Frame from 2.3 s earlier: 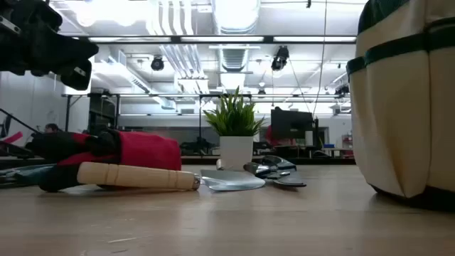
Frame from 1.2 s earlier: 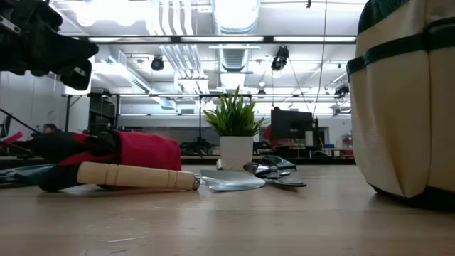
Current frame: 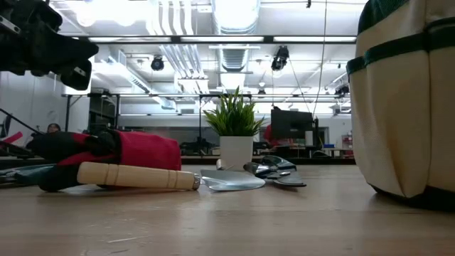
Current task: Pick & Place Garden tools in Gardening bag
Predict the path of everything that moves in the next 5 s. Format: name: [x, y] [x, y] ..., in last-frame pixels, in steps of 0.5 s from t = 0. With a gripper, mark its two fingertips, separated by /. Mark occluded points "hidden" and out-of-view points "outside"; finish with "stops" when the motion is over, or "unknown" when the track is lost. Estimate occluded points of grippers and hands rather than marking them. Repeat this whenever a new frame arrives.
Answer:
red and black gardening glove: [108, 158] [108, 158] [108, 158] [108, 158] [108, 158] [108, 158] [108, 158] [108, 158] [108, 158] [127, 152] [146, 145]
robot's left gripper: [97, 60]/[96, 59] [97, 59]/[96, 58] [94, 63]/[93, 61] [107, 82]/[107, 82] [115, 92]/[115, 92] [124, 80]/[121, 72] [152, 81]/[145, 66] [166, 119]/[161, 115] [159, 122]/[159, 114] [150, 160]/[151, 158] [156, 149]/[156, 149]

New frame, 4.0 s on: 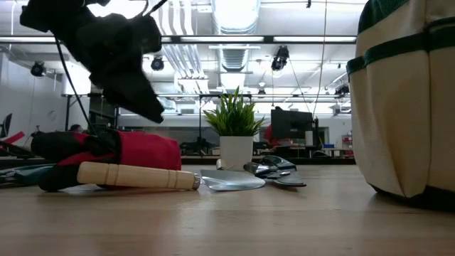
red and black gardening glove: [108, 158] [127, 152] [146, 145] [163, 136] [177, 116] [191, 95] hidden hidden hidden hidden hidden
robot's left gripper: [159, 122]/[159, 114] [150, 160]/[151, 158] [156, 149]/[156, 149] [192, 98]/[192, 98] [196, 89]/[196, 89] [207, 59]/[207, 59] [214, 17]/[214, 16] outside outside outside outside

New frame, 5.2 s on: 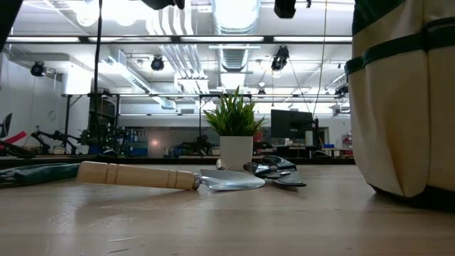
robot's left gripper: outside outside outside [245, 39]/[248, 36] [182, 56]/[188, 59] [97, 97]/[97, 108] [56, 131]/[47, 137] [40, 147]/[31, 149] [34, 165]/[27, 169] [31, 174]/[25, 177] [30, 182]/[29, 183]

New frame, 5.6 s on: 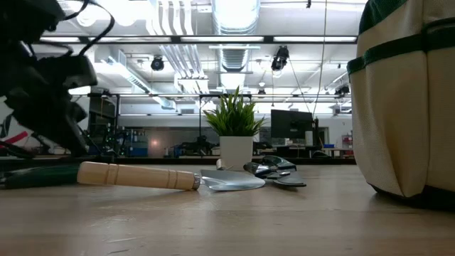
green-handled pruning shears: [28, 177] [33, 177] [47, 174] [57, 168] [93, 144] [135, 116] [178, 73] [216, 36] [220, 19] [249, 12] [326, 14]
wooden-handled trowel: [169, 177] [169, 177] [169, 177] [169, 177] [170, 177] [171, 178] [181, 180] [189, 182] stops
robot's left gripper: [85, 149]/[85, 149] [105, 126]/[104, 126] [128, 114]/[128, 114] [156, 86]/[156, 86] [166, 41]/[166, 41] outside outside outside outside outside outside

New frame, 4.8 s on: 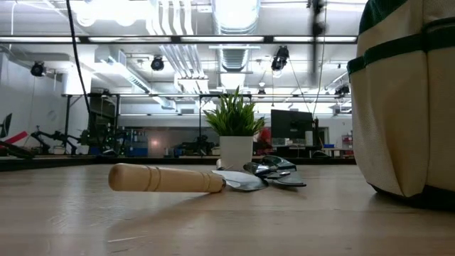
green-handled pruning shears: [317, 14] [339, 12] [353, 10] [353, 9] [359, 8] [364, 12] [365, 11] [356, 19] [339, 37] [297, 128] [280, 191]
wooden-handled trowel: [187, 180] [187, 180] [187, 180] [187, 180] [187, 180] [187, 180] [187, 180] [187, 180] [187, 180] [169, 179] [152, 178]

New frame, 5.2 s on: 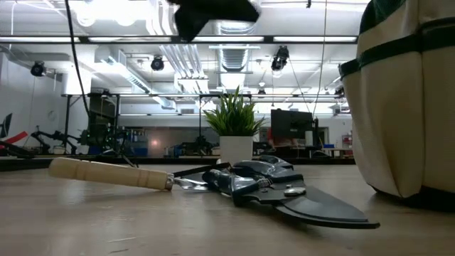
green-handled pruning shears: [284, 196] [284, 196] [283, 196] [282, 197] [290, 166] [305, 101] [316, 56] [326, 11] [345, 12] [356, 12] [361, 10]
robot's left gripper: [251, 23]/[252, 20] [196, 134]/[194, 132] [211, 175]/[204, 181] [212, 174]/[210, 176] [234, 119]/[234, 119] outside outside outside outside outside outside

